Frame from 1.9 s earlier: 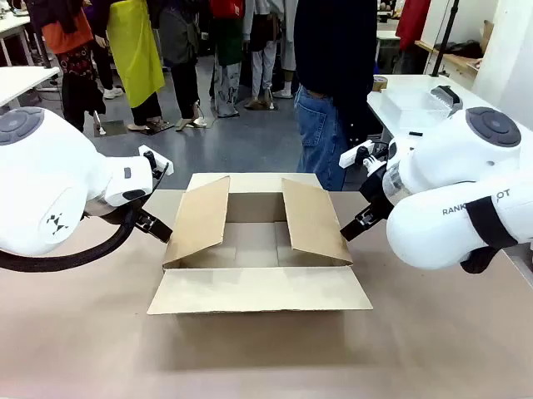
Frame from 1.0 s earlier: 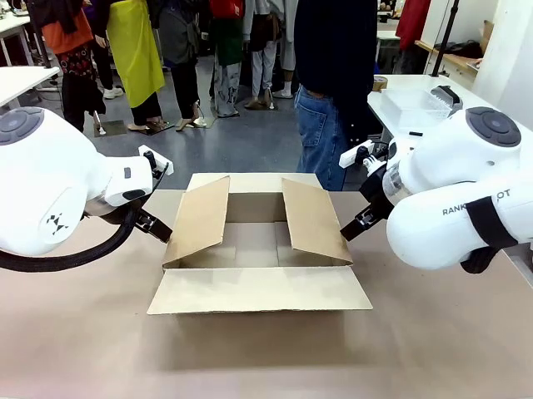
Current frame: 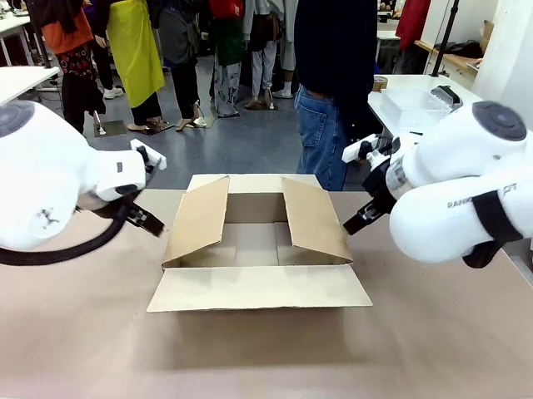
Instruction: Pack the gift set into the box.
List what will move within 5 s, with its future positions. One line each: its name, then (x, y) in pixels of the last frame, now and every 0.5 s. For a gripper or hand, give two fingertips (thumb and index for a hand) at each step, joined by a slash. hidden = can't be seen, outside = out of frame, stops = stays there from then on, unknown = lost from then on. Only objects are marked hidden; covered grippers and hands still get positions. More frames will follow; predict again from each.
grey pouch with black zipper: (446, 101) (446, 101) (446, 101) (446, 101) (446, 101) (452, 90) (432, 89) hidden hidden hidden hidden
hand on the left: outside (370, 154)/(362, 161) (370, 154)/(363, 161) (369, 154)/(362, 162) (368, 155)/(359, 163) (366, 157)/(358, 166) (367, 157)/(359, 164) (365, 157)/(357, 164) (366, 156)/(358, 164) (364, 159)/(356, 166) (358, 163)/(349, 171)
hand on the right: outside outside outside outside (441, 90)/(458, 84) (445, 80)/(458, 75) (424, 81)/(436, 76) outside outside (434, 87)/(447, 84) (459, 95)/(472, 92)
robot's left gripper: (160, 235)/(130, 216) (92, 183)/(58, 172) (7, 194)/(18, 205) outside outside (41, 165)/(52, 186) (125, 172)/(116, 186) (173, 175)/(146, 186) (222, 207)/(179, 206) (227, 211)/(183, 209) (241, 213)/(197, 210)
robot's right gripper: (374, 211)/(346, 230) (439, 175)/(410, 172) outside outside outside (427, 182)/(406, 157) (374, 199)/(345, 187) (377, 195)/(349, 182) stops

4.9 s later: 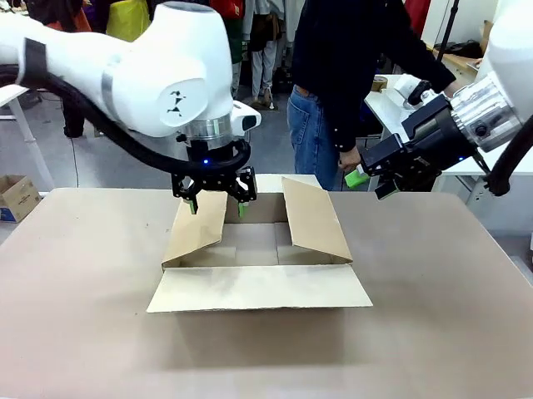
hand on the left: (359, 162)/(350, 170) (356, 165)/(346, 173) (368, 157)/(360, 165) (365, 156)/(356, 165) (361, 159)/(352, 167) (357, 162)/(348, 169) (356, 162)/(347, 170) (363, 156)/(355, 165) outside outside outside
hand on the right: (456, 98)/(467, 96) (475, 83)/(489, 76) (401, 86)/(416, 81) (394, 98)/(404, 91) outside outside outside (450, 97)/(461, 92) outside outside outside
robot's left gripper: (242, 214)/(198, 211) (238, 219)/(196, 212) (226, 214)/(184, 208) (208, 200)/(164, 195) (172, 194)/(126, 194) (149, 204)/(107, 212) (140, 220)/(99, 230) (142, 216)/(102, 225) stops
robot's right gripper: (376, 196)/(348, 183) (376, 196)/(348, 183) (376, 196)/(348, 183) (376, 196)/(348, 183) (376, 196)/(348, 183) (376, 196)/(348, 183) (376, 196)/(348, 183) (348, 197)/(314, 192) (313, 209)/(272, 219) (300, 208)/(263, 225) (309, 217)/(270, 228)

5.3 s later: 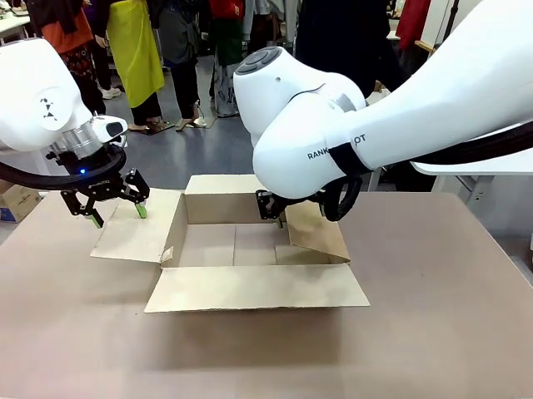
white plastic basket: hidden hidden hidden (415, 108) (410, 101) (404, 95) (387, 96) (361, 114) (336, 124) (309, 130) (266, 162)
grey pouch with black zipper: hidden hidden hidden hidden hidden hidden (400, 91) (374, 109) (347, 120) (317, 127) (275, 163)
white digital clock: hidden hidden hidden (401, 101) (398, 93) (394, 85) (382, 86) (361, 101) (348, 111) (335, 116) (300, 146)
hand on the left: outside outside outside (391, 126)/(386, 136) (385, 107)/(387, 119) (380, 89)/(387, 102) (359, 83)/(367, 97) (319, 99)/(321, 113) (293, 105)/(288, 119) (265, 103)/(249, 116) (219, 132)/(203, 138)
hand on the right: outside outside outside (390, 77)/(403, 76) (395, 75)/(408, 75) (400, 73)/(412, 73) (398, 75)/(410, 78) (384, 90)/(396, 95) (377, 105)/(385, 115) (365, 115)/(372, 130) (331, 137)/(338, 163)
robot's right gripper: (320, 215)/(280, 225) (339, 197)/(297, 205) (393, 188)/(347, 189) (421, 241)/(376, 231) stops

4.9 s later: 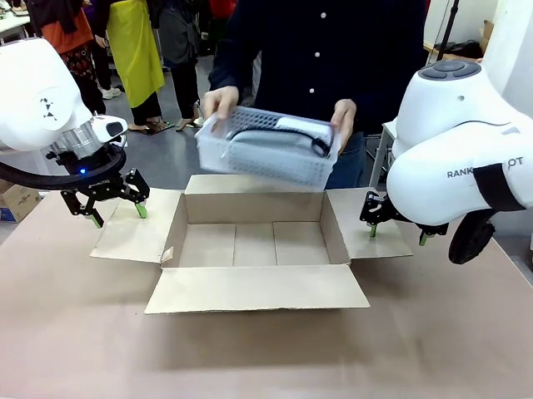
white plastic basket: (268, 148) (256, 217) (253, 235) (252, 237) (252, 237) (252, 237) (252, 237) (252, 237) (252, 237) hidden hidden
grey pouch with black zipper: (277, 146) (267, 231) (264, 250) (263, 252) (263, 252) (263, 252) (263, 252) (263, 252) (263, 252) hidden hidden
white digital clock: (303, 133) (286, 199) (281, 218) (281, 221) (281, 221) (281, 221) (281, 221) (281, 221) (281, 221) hidden hidden
hand on the left: (223, 117)/(207, 121) (203, 193)/(188, 204) (238, 161)/(238, 170) outside outside (221, 180)/(212, 188) (142, 173)/(152, 190) (186, 185)/(194, 210) (128, 240)/(174, 248) (189, 250)/(172, 260) (197, 215)/(171, 228)
hand on the right: (335, 125)/(340, 150) (317, 186)/(329, 211) (312, 159)/(308, 171) (321, 186)/(329, 192) (321, 186)/(328, 193) (318, 181)/(325, 190) (391, 184)/(371, 192) (327, 173)/(317, 196) (310, 198)/(336, 209) (311, 199)/(321, 198) (295, 210)/(317, 216)
robot's left gripper: (142, 216)/(101, 225) (142, 216)/(101, 225) (142, 216)/(101, 225) (142, 216)/(101, 225) (55, 196)/(34, 222) (8, 208)/(19, 248) outside outside stops
robot's right gripper: (420, 243)/(375, 233) (420, 243)/(375, 233) (420, 243)/(375, 233) (420, 242)/(374, 232) (501, 221)/(464, 186) outside outside stops

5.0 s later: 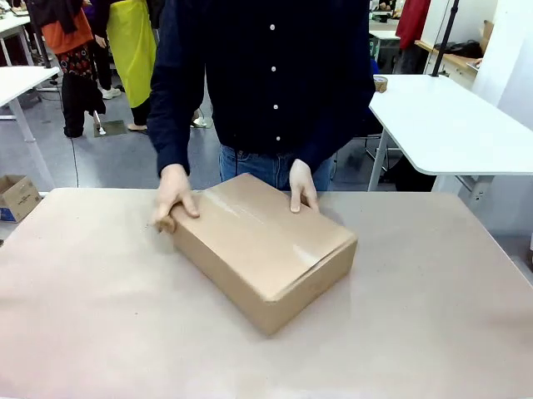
hand on the left: (197, 215)/(171, 228) (214, 201)/(191, 214) (228, 193)/(202, 209) (230, 193)/(202, 211) (231, 193)/(202, 211) (231, 193)/(202, 211) (231, 194)/(202, 211) (231, 194)/(202, 211) (231, 194)/(202, 211) (231, 194)/(202, 210) (228, 188)/(203, 202)
hand on the right: (295, 210)/(317, 216) (297, 219)/(319, 235) (295, 202)/(316, 224) (293, 195)/(315, 218) (292, 193)/(315, 215) (293, 194)/(315, 215) (293, 194)/(315, 215) (293, 194)/(315, 215) (293, 193)/(315, 215) (293, 192)/(315, 212) (293, 186)/(313, 203)
robot's left gripper: outside outside outside outside (124, 220)/(131, 225) (124, 225)/(132, 228) (182, 182)/(192, 168) (186, 192)/(200, 174) (212, 220)/(223, 192) (230, 249)/(239, 216) (232, 244)/(239, 216)
robot's right gripper: outside outside outside outside (381, 243)/(353, 221) (356, 235)/(332, 222) (279, 179)/(269, 180) (272, 173)/(277, 185) (273, 188)/(277, 216) (271, 205)/(273, 230) (269, 218)/(273, 242)

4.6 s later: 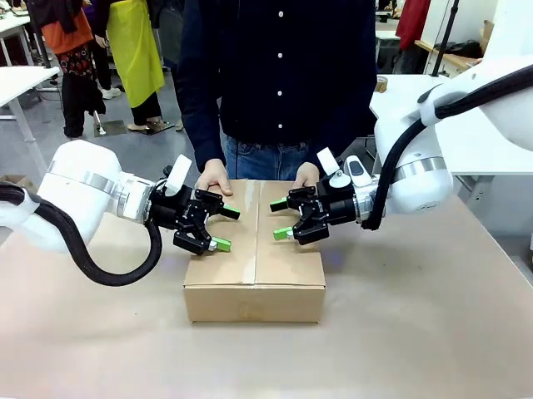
roll of brown packing tape: (376, 84) (376, 84) (376, 84) (376, 84) (376, 84) (377, 76) (343, 85) (294, 112) (286, 127) (282, 126) (274, 137)
hand on the left: (231, 194)/(202, 209) (227, 187)/(203, 200) (224, 180)/(205, 191) (264, 176)/(251, 185) (320, 159)/(311, 167) (355, 105)/(350, 115) (336, 88)/(334, 101) (287, 108)/(287, 121) (265, 105)/(264, 116) (259, 154)/(251, 164) (261, 276)/(250, 281)
hand on the right: (293, 192)/(315, 212) (293, 185)/(312, 201) (292, 178)/(309, 191) (330, 148)/(342, 153) (368, 102)/(377, 99) (373, 69)/(382, 72) (347, 67)/(353, 82) (301, 88)/(305, 108) (287, 105)/(293, 121) (282, 109)/(288, 128) (276, 129)/(281, 149)

